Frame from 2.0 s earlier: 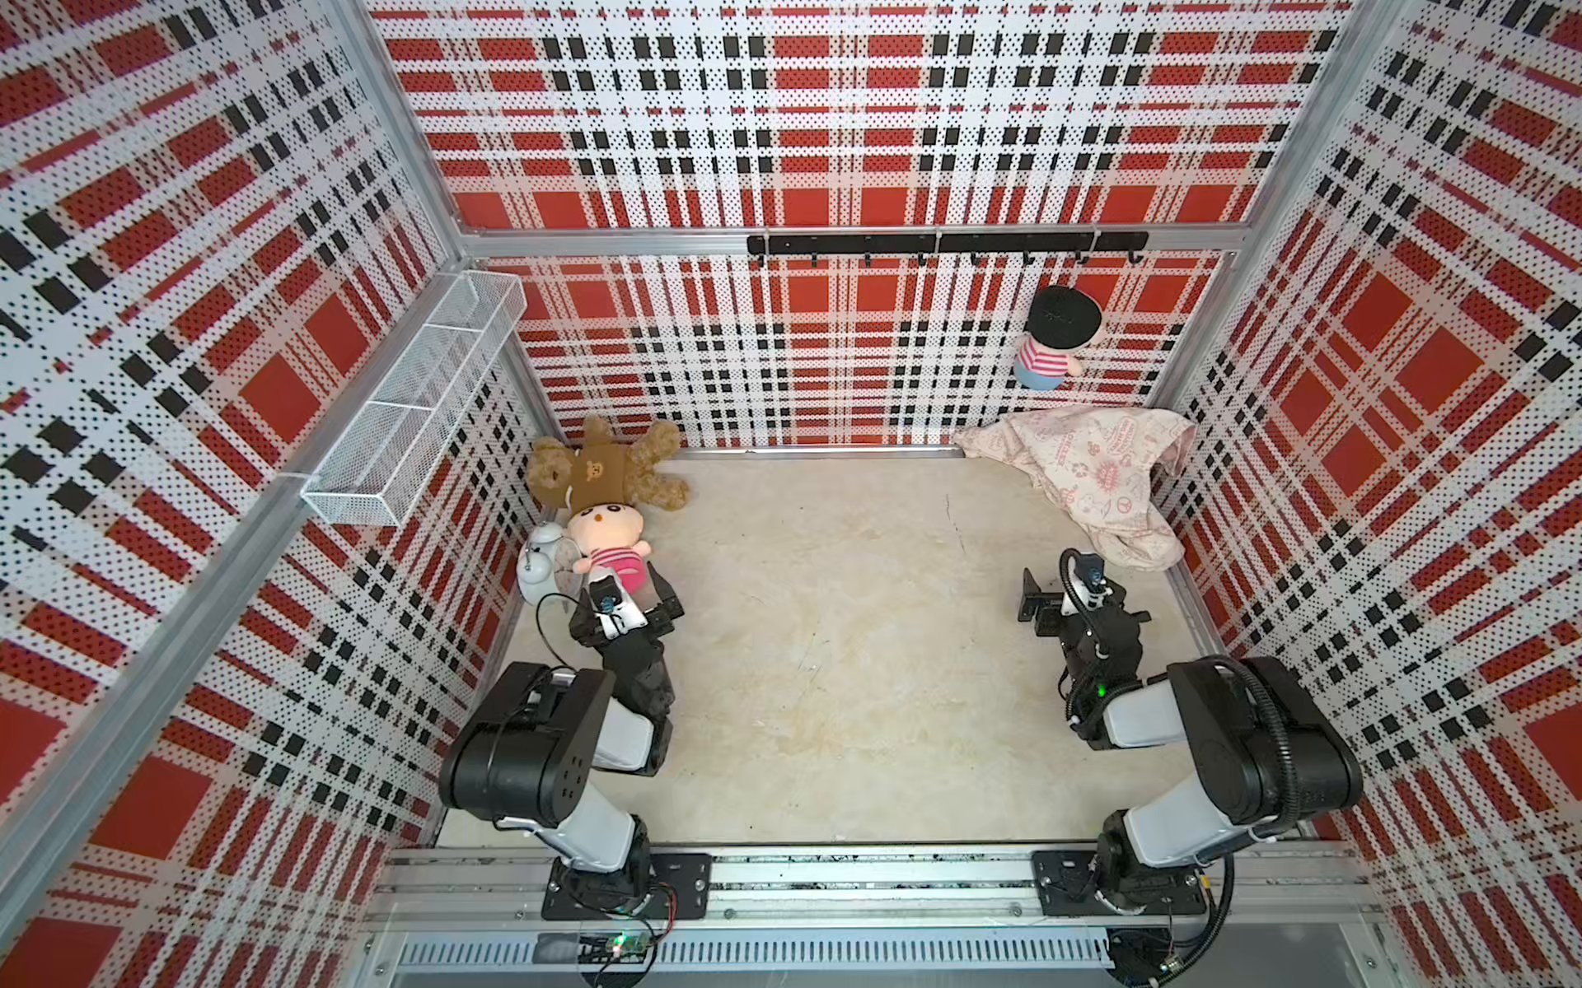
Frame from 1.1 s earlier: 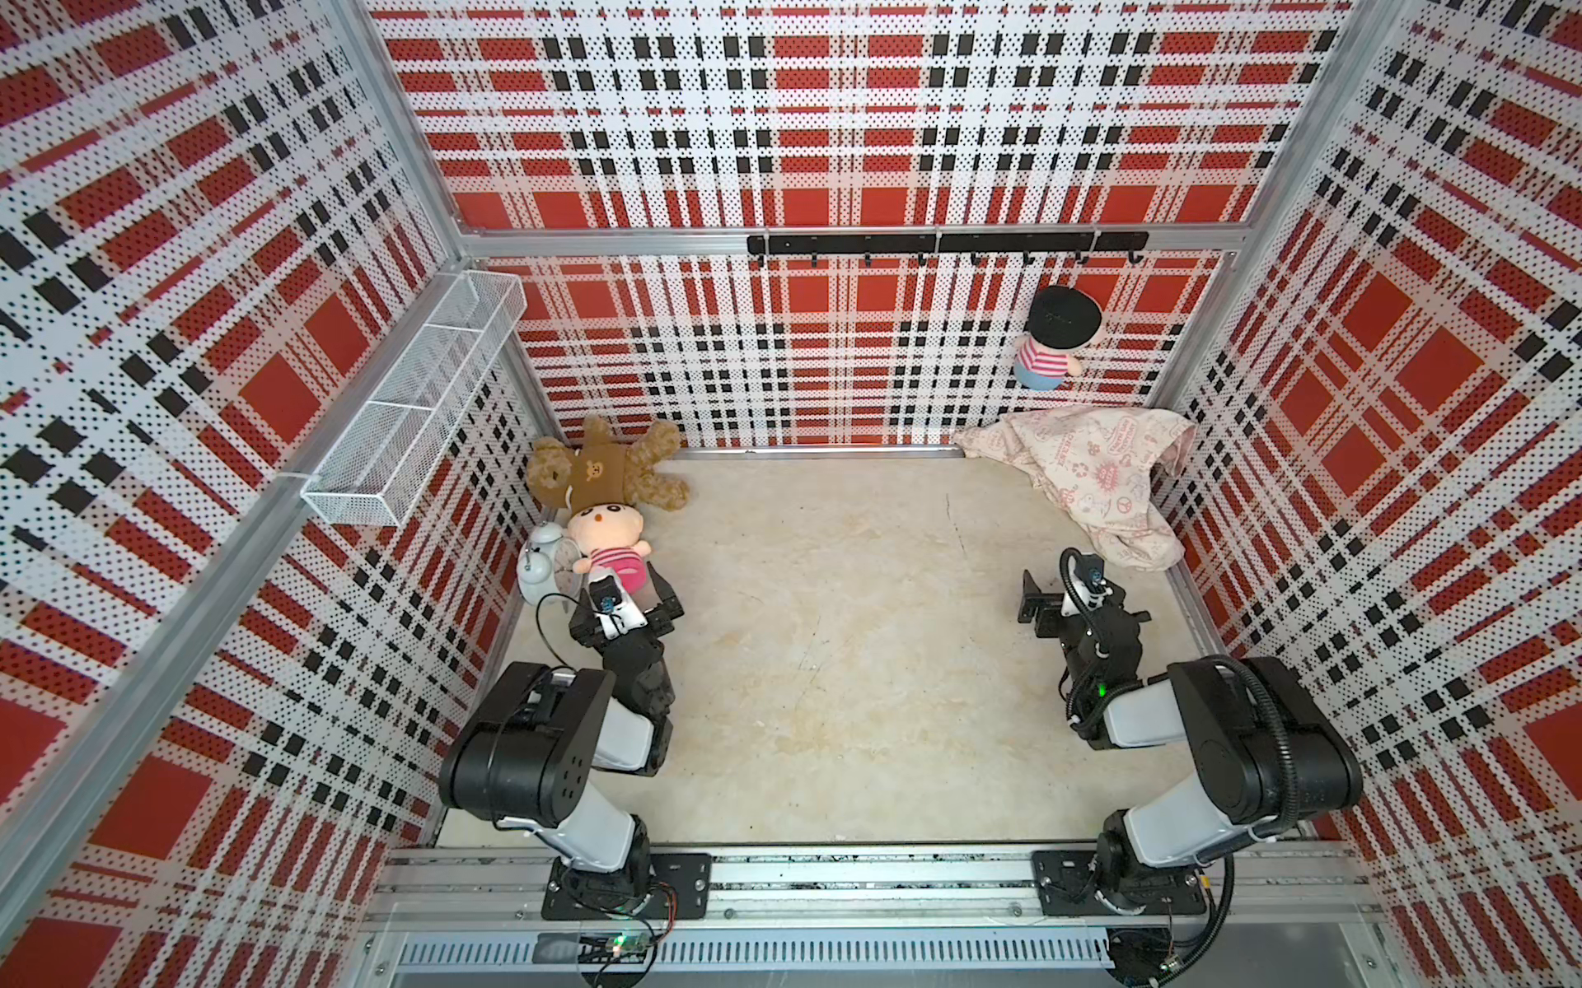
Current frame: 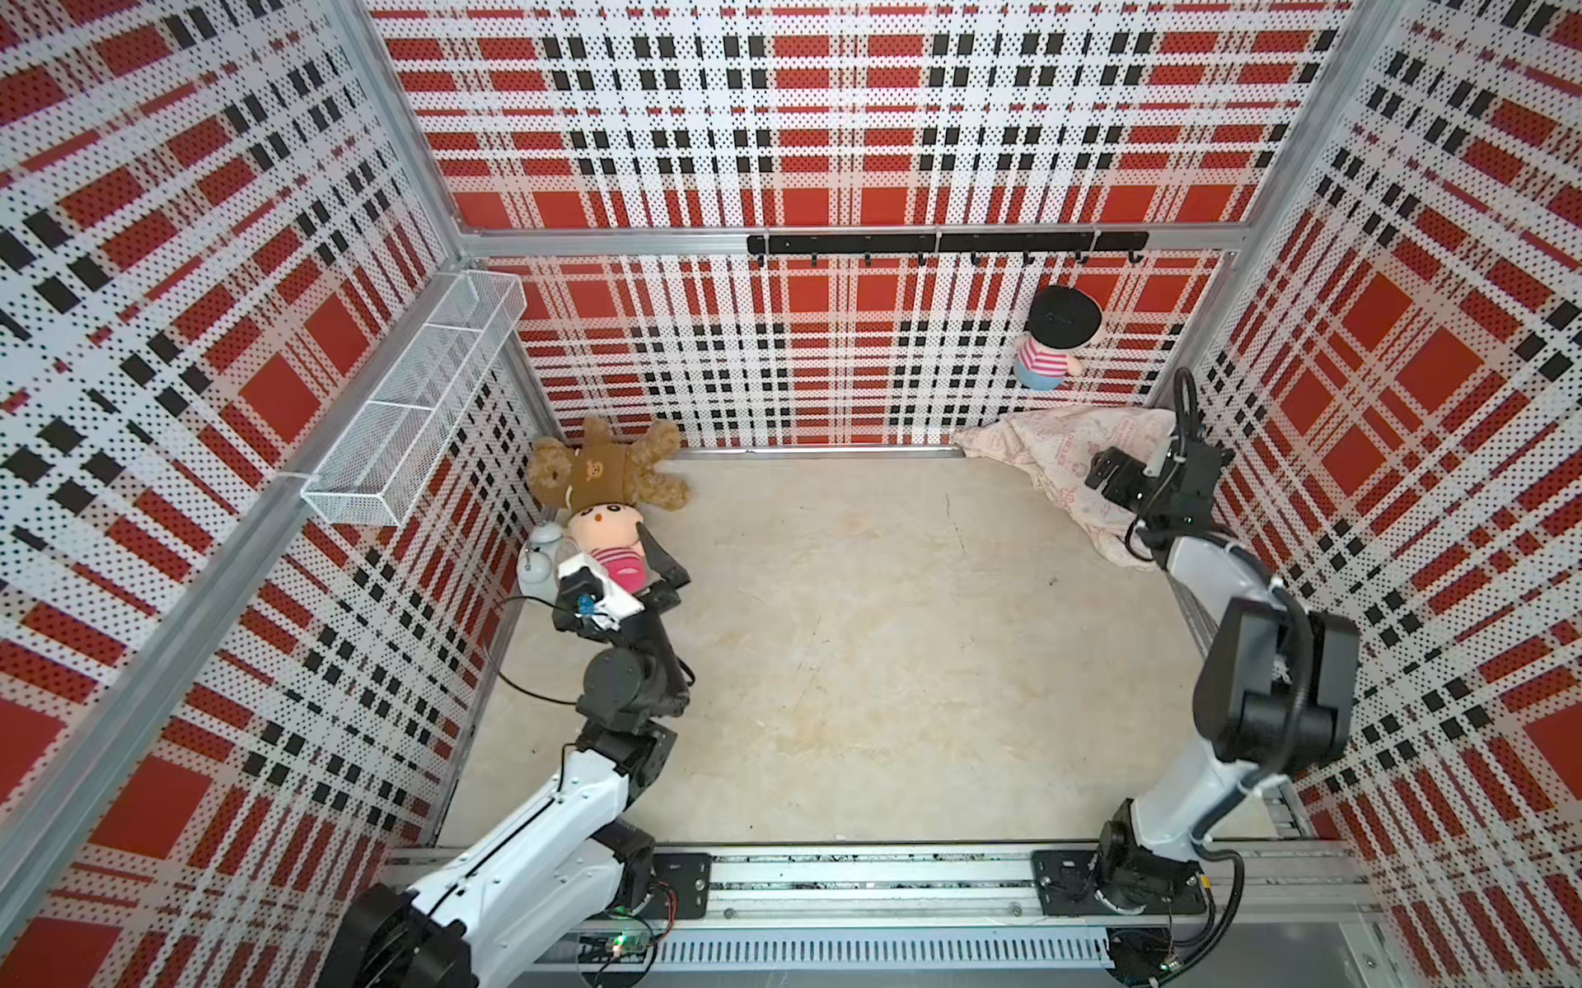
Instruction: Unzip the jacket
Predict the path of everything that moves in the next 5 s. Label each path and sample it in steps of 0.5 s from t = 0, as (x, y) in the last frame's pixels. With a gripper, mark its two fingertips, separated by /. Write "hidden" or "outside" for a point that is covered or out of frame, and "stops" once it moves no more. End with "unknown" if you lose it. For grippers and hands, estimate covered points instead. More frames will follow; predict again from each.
cream hooded jacket with pink print: (1090, 472) (1090, 472) (1088, 472) (1075, 480) (1008, 530) (939, 595) (937, 606) (948, 616) stops
robot's left gripper: (571, 563)/(641, 526) (637, 523)/(705, 503) (723, 533)/(786, 535) (740, 540)/(799, 539) (748, 545)/(812, 551) (750, 572)/(811, 586) (784, 591)/(843, 611) (819, 617)/(876, 636) (683, 596)/(732, 588) (646, 606)/(701, 592) (625, 613)/(679, 594)
robot's right gripper: (1098, 457)/(1147, 483) (1112, 436)/(1155, 465) (1089, 488)/(1124, 511) (1077, 501)/(1079, 502) (988, 468)/(991, 468) (999, 408)/(1002, 407) (1011, 451)/(1014, 451) (1012, 500)/(1060, 493) (899, 630)/(925, 576) (892, 685)/(899, 620) (890, 661)/(891, 646)

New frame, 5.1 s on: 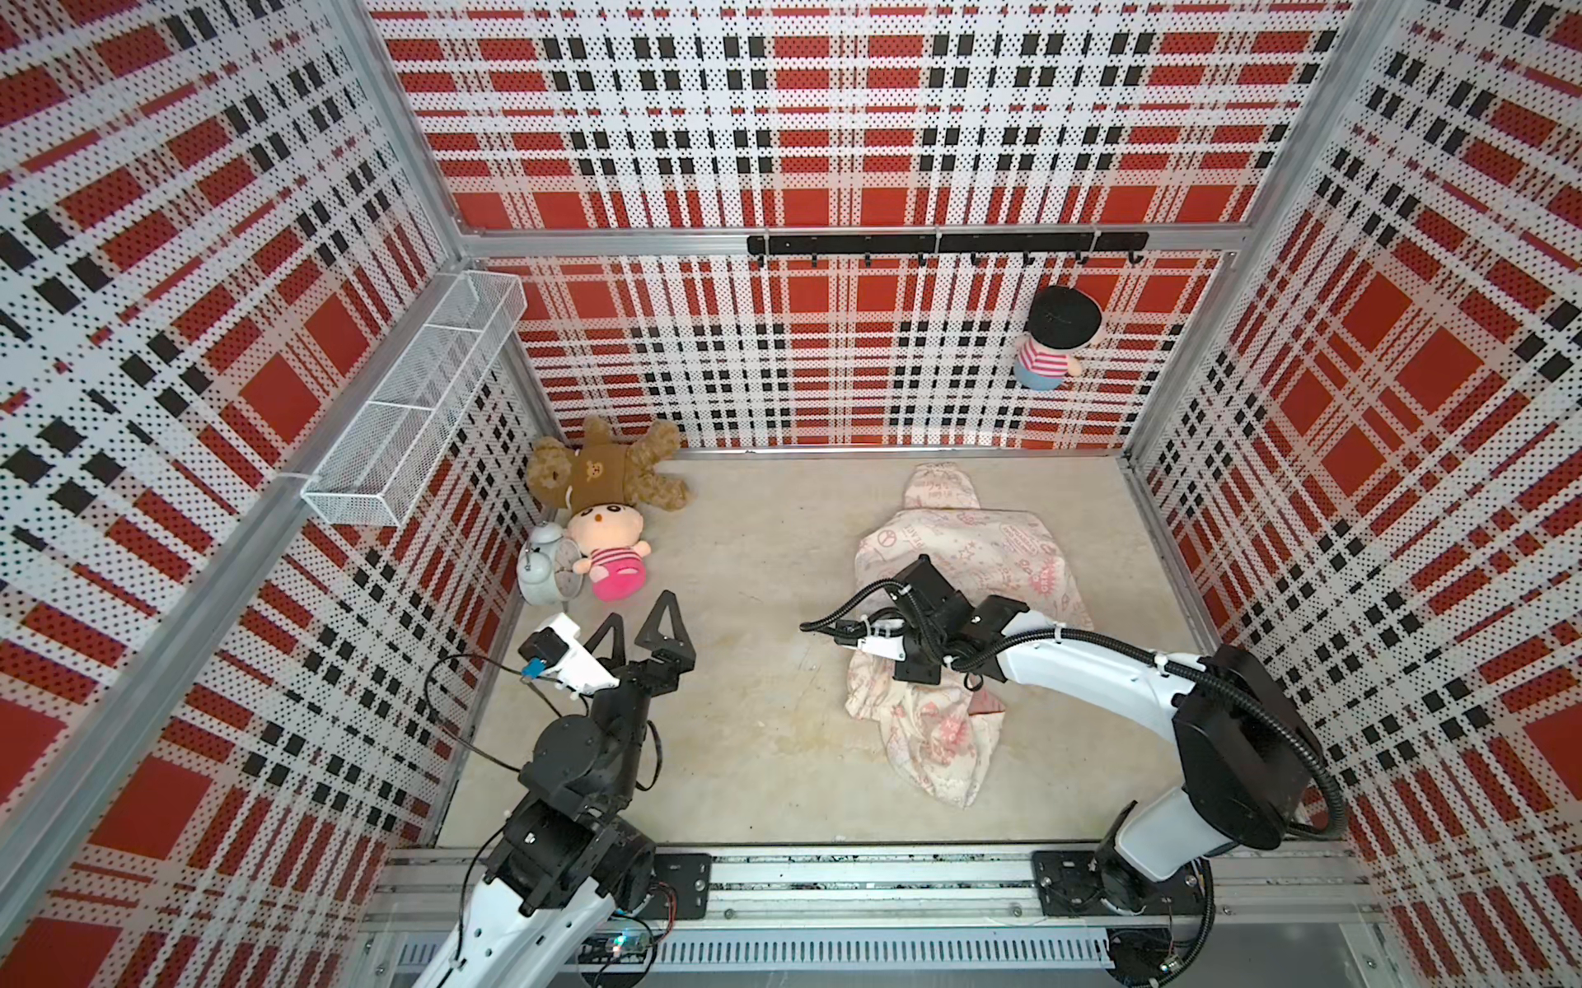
cream hooded jacket with pink print: (949, 617) (938, 594) (966, 548) (979, 531) (977, 531) (953, 534) (891, 564) (882, 609) (873, 655) stops
robot's left gripper: (621, 614)/(673, 593) (690, 601)/(746, 591) (831, 640)/(884, 661) (898, 665)/(950, 697) (920, 667)/(948, 678) (811, 586)/(814, 586) (615, 441)/(619, 440) (805, 347)/(808, 348) (827, 448)/(879, 466) (727, 427)/(793, 433) (718, 515)/(781, 510)
robot's right gripper: (888, 648)/(888, 646) (997, 408)/(1000, 406) (1045, 386)/(1049, 385) (1059, 354)/(1063, 353) (1061, 357)/(1065, 356) (1082, 391)/(1086, 389) (1071, 452)/(1074, 450) (1068, 489)/(1071, 489) (1085, 576)/(1132, 595) (1056, 543)/(1098, 556) (936, 554)/(978, 545)

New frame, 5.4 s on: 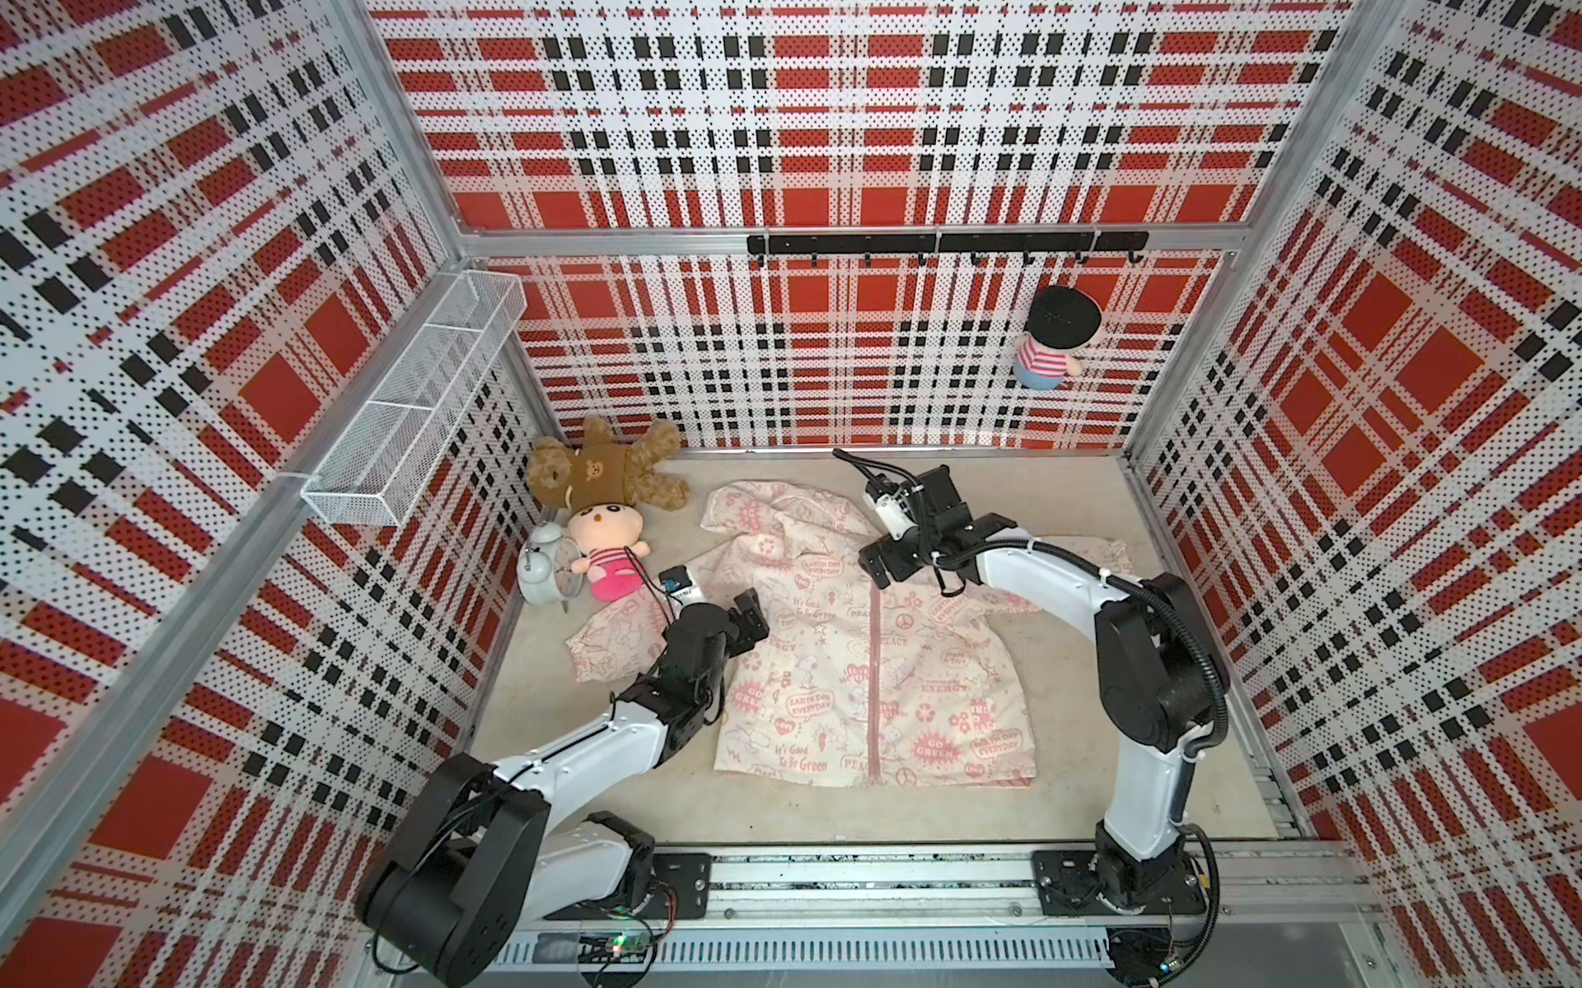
robot's left gripper: (703, 614)/(753, 594) (743, 653)/(788, 636) (729, 678)/(775, 651) (730, 699)/(767, 672) (767, 699)/(769, 697) (738, 723)/(741, 721) (702, 712)/(732, 687) (640, 622)/(693, 588) (668, 585)/(728, 564) (682, 586)/(741, 566) (683, 580)/(741, 559)
robot's right gripper: (862, 562)/(906, 533) (815, 541)/(849, 509) (790, 561)/(816, 523) (786, 529)/(804, 509) (810, 514)/(811, 513) (909, 429)/(925, 419) (935, 476)/(983, 463) (1042, 524)/(1093, 539) (1044, 545)/(1084, 556) (1069, 555)/(1116, 561) (1091, 567)/(1129, 574)

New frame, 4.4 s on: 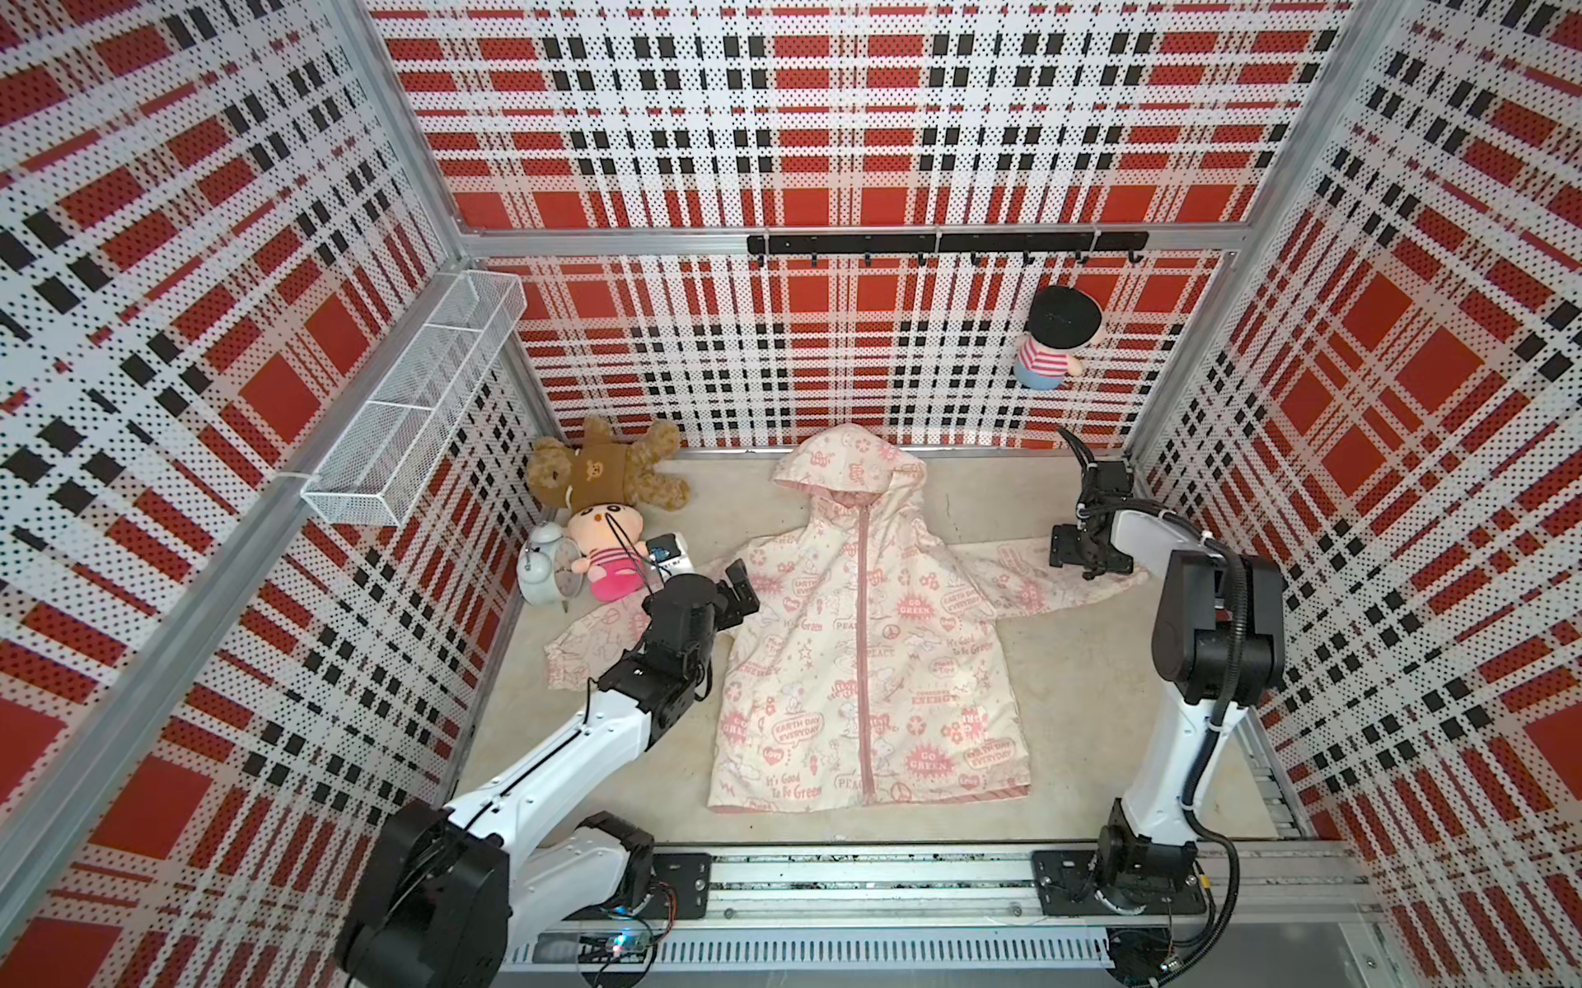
robot's left gripper: (680, 585)/(740, 565) (682, 579)/(740, 558) (680, 582)/(734, 558) (676, 582)/(728, 557) (666, 574)/(717, 546) (665, 598)/(712, 567) (659, 601)/(704, 568) (626, 596)/(674, 560) (619, 655)/(645, 622) (580, 706)/(594, 660) (562, 676)/(584, 628)
robot's right gripper: (1063, 557)/(1110, 563) (1090, 566)/(1136, 574) (1121, 607)/(1123, 608) (1104, 618)/(1142, 643) (1061, 561)/(1111, 571) (1074, 597)/(1115, 603) (1119, 609)/(1120, 610) (1053, 533)/(1092, 540) (936, 522)/(967, 520) (941, 534)/(974, 530) (924, 494)/(966, 488)

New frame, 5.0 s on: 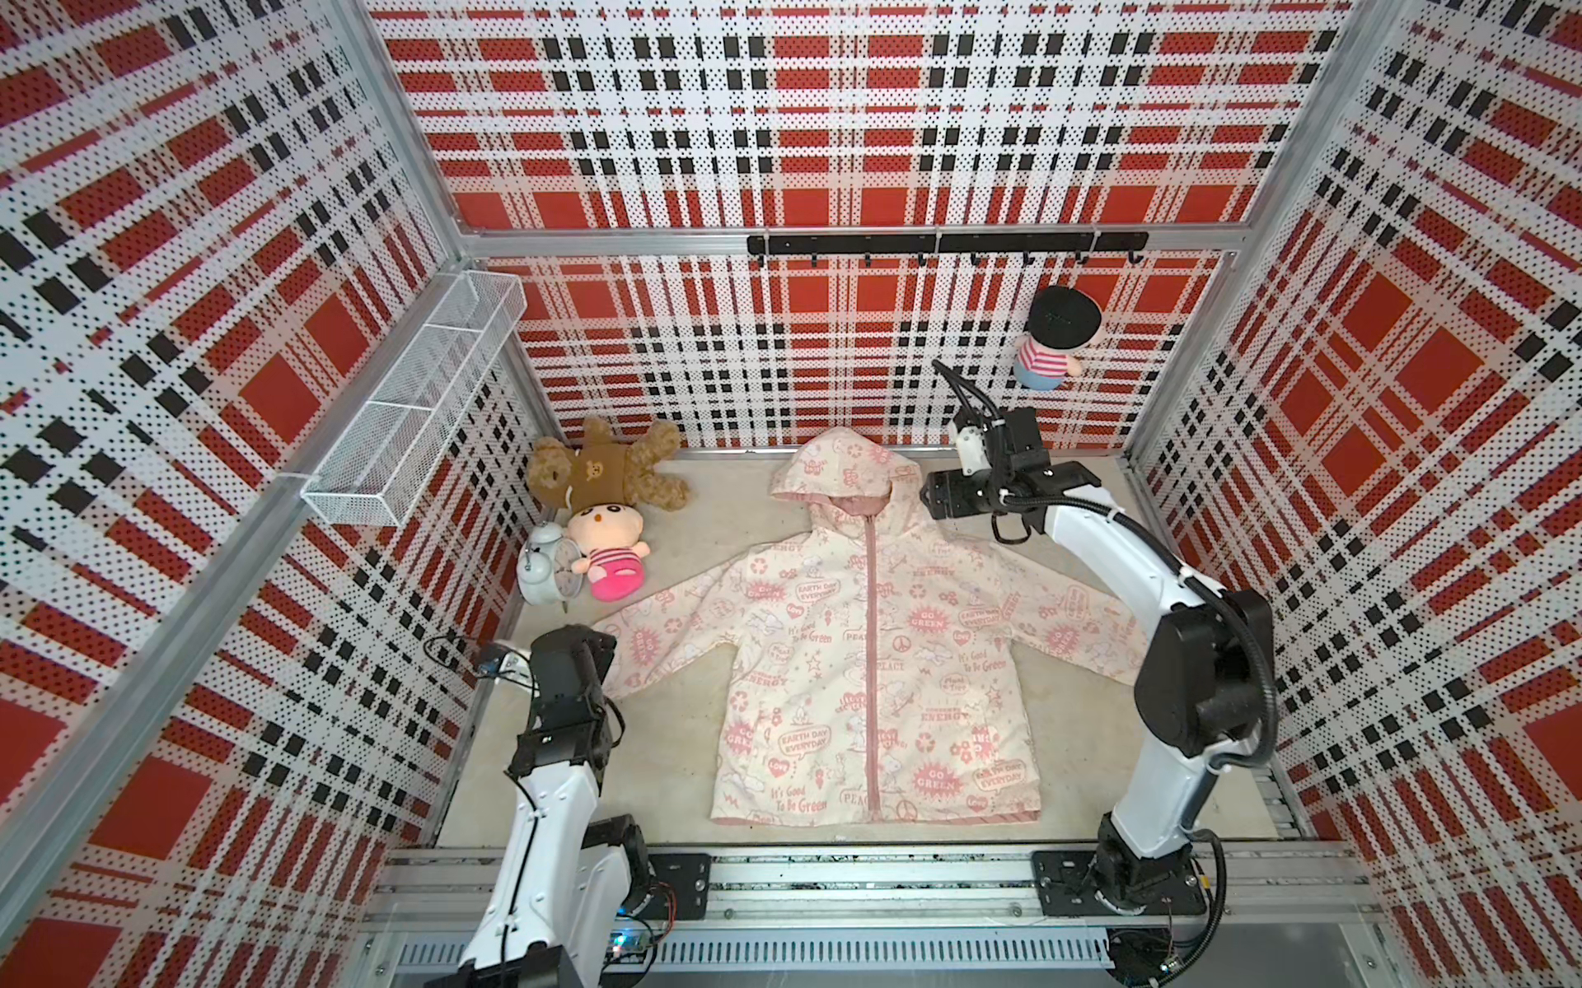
cream hooded jacket with pink print: (873, 647) (873, 647) (873, 647) (873, 654) (879, 691) stops
robot's left gripper: (562, 676)/(584, 628) (672, 558)/(713, 531) (762, 545)/(808, 536) (773, 553)/(782, 551) (767, 592)/(770, 591) (752, 555)/(762, 552) (738, 541)/(753, 535) (740, 540)/(753, 535) (746, 522)/(764, 513) stops
robot's right gripper: (924, 494)/(966, 488) (901, 499)/(942, 496) (907, 539)/(944, 539) (922, 550)/(948, 549) (931, 580)/(961, 577) (871, 464)/(908, 447) (859, 504)/(880, 490) (890, 448)/(905, 444) (914, 473)/(944, 467) (844, 461)/(872, 435) (847, 477)/(874, 452)

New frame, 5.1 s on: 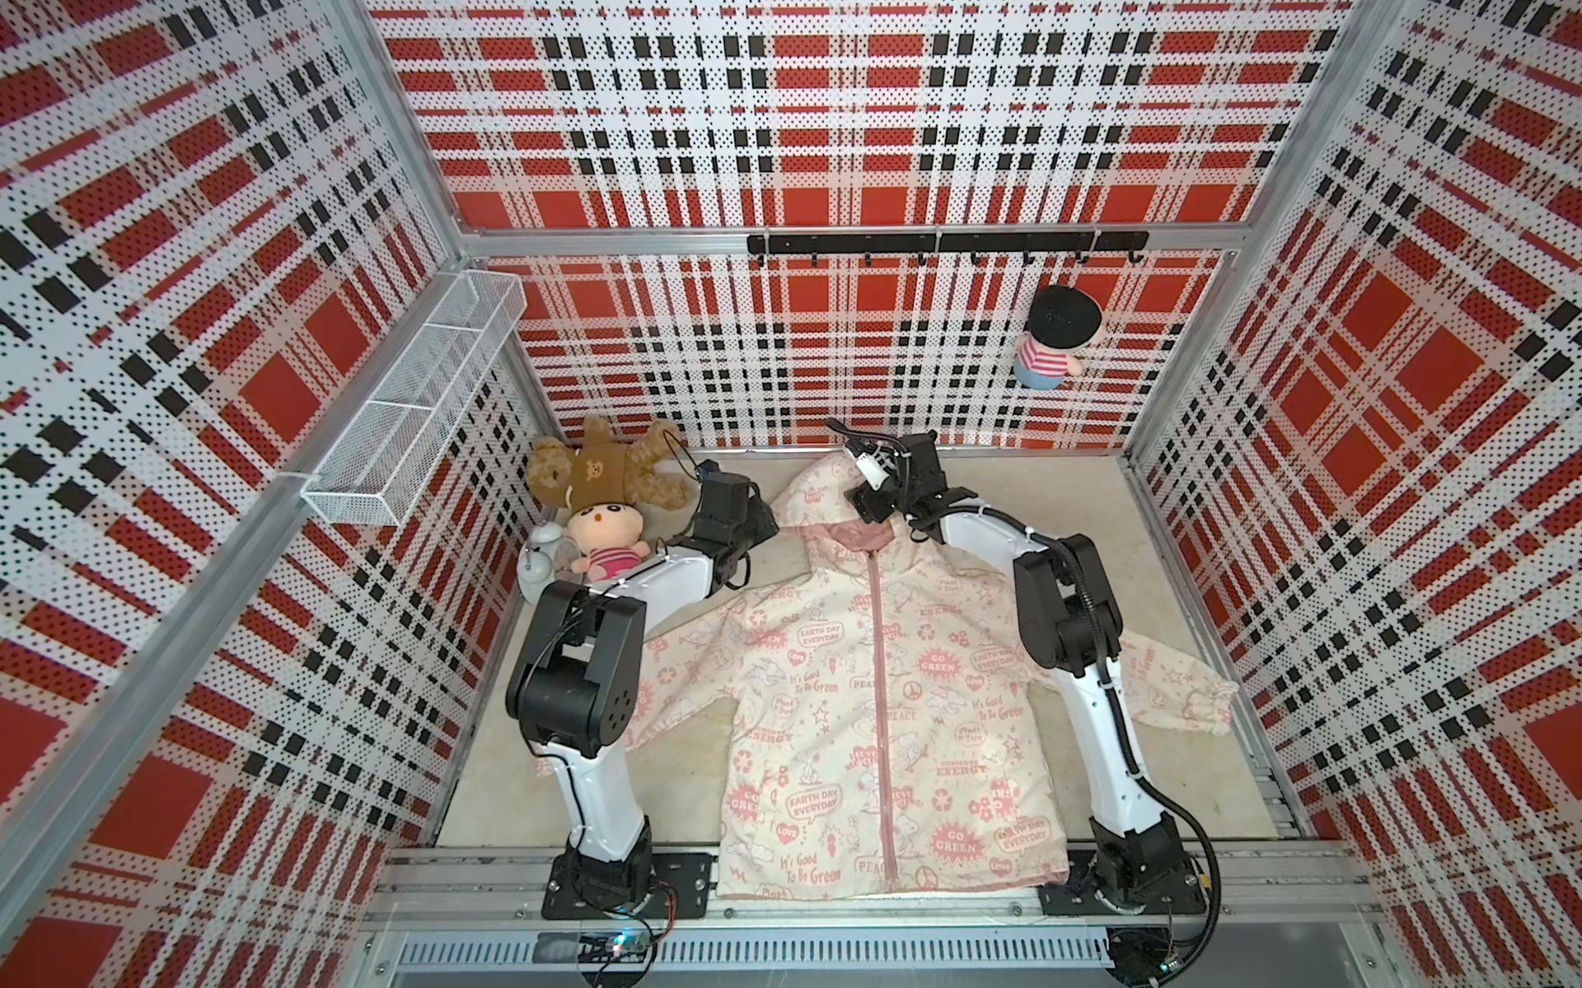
robot's left gripper: (747, 521)/(768, 509) (747, 522)/(766, 511) (748, 523)/(766, 513) (750, 532)/(767, 522) (751, 535)/(769, 525) (754, 539)/(772, 528) (755, 539)/(772, 529) (759, 540)/(776, 530) (769, 513)/(786, 504) (800, 476)/(810, 470) (855, 479)/(859, 477)
robot's right gripper: (846, 493)/(873, 468) (824, 472)/(849, 445) (822, 506)/(848, 481) (831, 492)/(860, 486) (844, 503)/(875, 506) (856, 504)/(868, 507) (862, 499)/(863, 499) (892, 423)/(893, 423) (915, 464)/(933, 469) (922, 460)/(942, 464) (894, 499)/(914, 500)

